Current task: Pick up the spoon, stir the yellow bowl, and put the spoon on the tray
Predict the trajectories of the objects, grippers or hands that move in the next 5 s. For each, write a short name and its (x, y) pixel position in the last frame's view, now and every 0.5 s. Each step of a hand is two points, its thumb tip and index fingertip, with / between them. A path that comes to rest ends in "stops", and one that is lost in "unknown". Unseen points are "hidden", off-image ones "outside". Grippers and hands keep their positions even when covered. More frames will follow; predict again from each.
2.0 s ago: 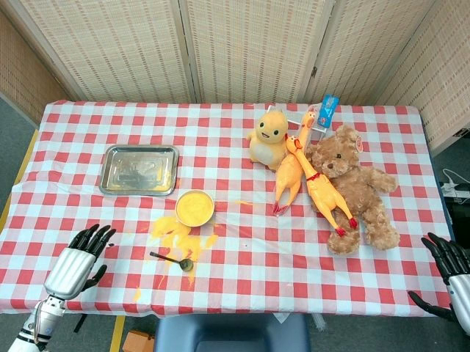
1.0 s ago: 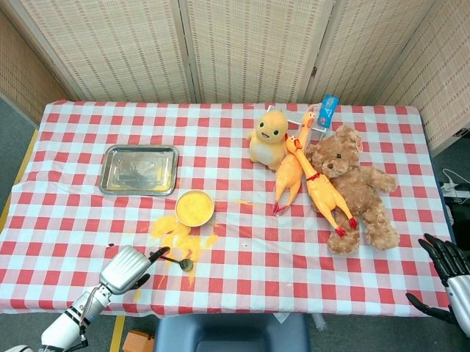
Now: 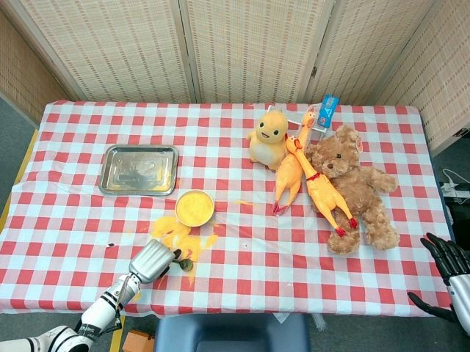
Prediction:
dark metal spoon: (175, 261) (174, 262) (173, 264) (172, 264) (170, 266) (167, 266) (164, 257) (175, 219) (180, 191) (183, 195) (184, 200)
left hand: (169, 267)/(180, 252) (170, 265)/(179, 251) (169, 265)/(177, 251) (168, 265)/(177, 252) (167, 265)/(175, 253) (166, 263)/(173, 252) (163, 254)/(169, 241) (170, 216)/(175, 203) (177, 192)/(180, 180) (185, 197)/(189, 187) (188, 203)/(192, 194)
right hand: (408, 293)/(421, 239) (408, 292)/(421, 238) (408, 292)/(422, 238) (409, 292)/(422, 239) (409, 292)/(422, 239) (408, 293)/(421, 240) (408, 294)/(421, 240) (413, 293)/(428, 238) (417, 291)/(433, 236) stops

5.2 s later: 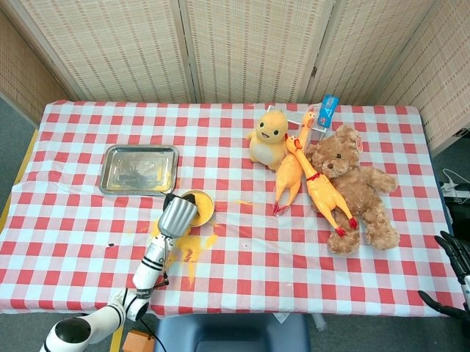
left hand: (187, 205)/(192, 197) (188, 202)/(194, 189) (182, 199)/(186, 183) (177, 196)/(180, 184) (175, 194)/(178, 188) (176, 213)/(181, 209) (184, 223)/(190, 220) (180, 234)/(191, 225) (177, 245)/(189, 231) (178, 251)/(189, 237) (178, 247)/(189, 233)
right hand: (419, 292)/(435, 237) (418, 292)/(435, 237) (417, 292)/(433, 238) (417, 292)/(432, 238) (417, 292)/(433, 238) (416, 293)/(432, 238) (419, 295)/(435, 239) (415, 297)/(430, 241) (412, 299)/(426, 243) stops

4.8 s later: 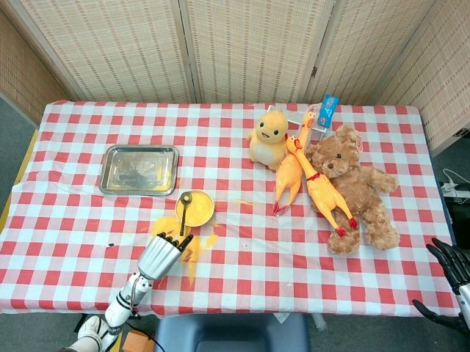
left hand: (179, 252)/(192, 235) (177, 241)/(184, 229) (178, 238)/(183, 227) (180, 238)/(186, 228) (181, 236)/(187, 227) (181, 235)/(186, 227) (180, 235)/(185, 227) (179, 234)/(184, 227) (179, 231)/(182, 224) (179, 227)/(180, 221) (180, 225)/(180, 219)

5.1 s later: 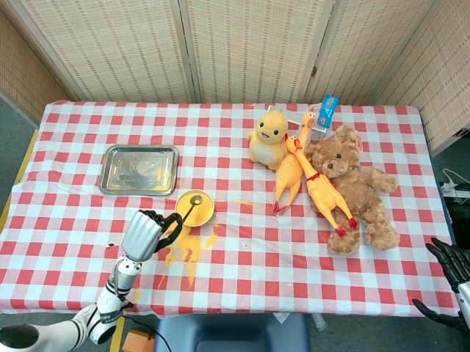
dark metal spoon: (190, 210) (196, 228) (198, 221) (188, 216) (185, 211) (184, 204) (185, 209) (188, 221) (186, 214) (184, 201) (183, 192)
left hand: (181, 225)/(180, 219) (187, 232)/(187, 226) (186, 222)/(186, 216) (177, 217)/(177, 211) (172, 210)/(172, 204) (170, 203)/(169, 198) (172, 209)/(171, 204) (173, 220)/(173, 215) (171, 212)/(170, 207) (168, 200)/(168, 195) (166, 193)/(165, 188)

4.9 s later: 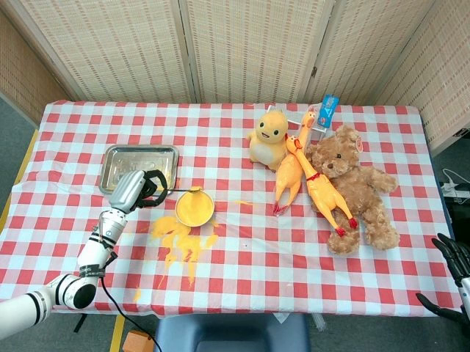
dark metal spoon: (183, 191) (183, 195) (183, 210) (180, 199) (179, 198) (182, 211) (185, 217) (186, 218) (184, 217) (181, 209) (179, 199)
left hand: (166, 192)/(165, 187) (167, 197)/(166, 193) (167, 213)/(167, 208) (164, 202)/(164, 197) (162, 202)/(162, 197) (164, 213)/(164, 208) (167, 218)/(166, 213) (167, 218)/(166, 213) (163, 217)/(163, 213) (159, 205)/(158, 199) (158, 199)/(158, 195)

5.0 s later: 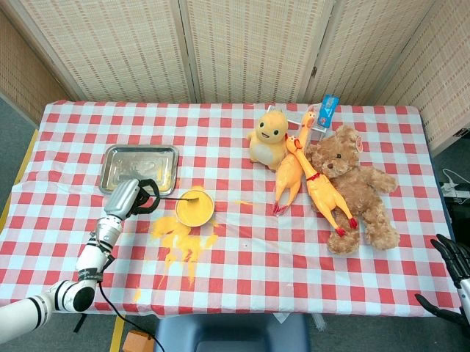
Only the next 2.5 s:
dark metal spoon: (179, 199) (176, 200) (171, 194) (151, 172) (151, 178) (148, 183)
left hand: (158, 199)/(158, 195) (154, 202)/(154, 197) (151, 197)/(150, 192) (132, 175)/(131, 171) (130, 178)/(131, 174) (131, 181)/(130, 150)

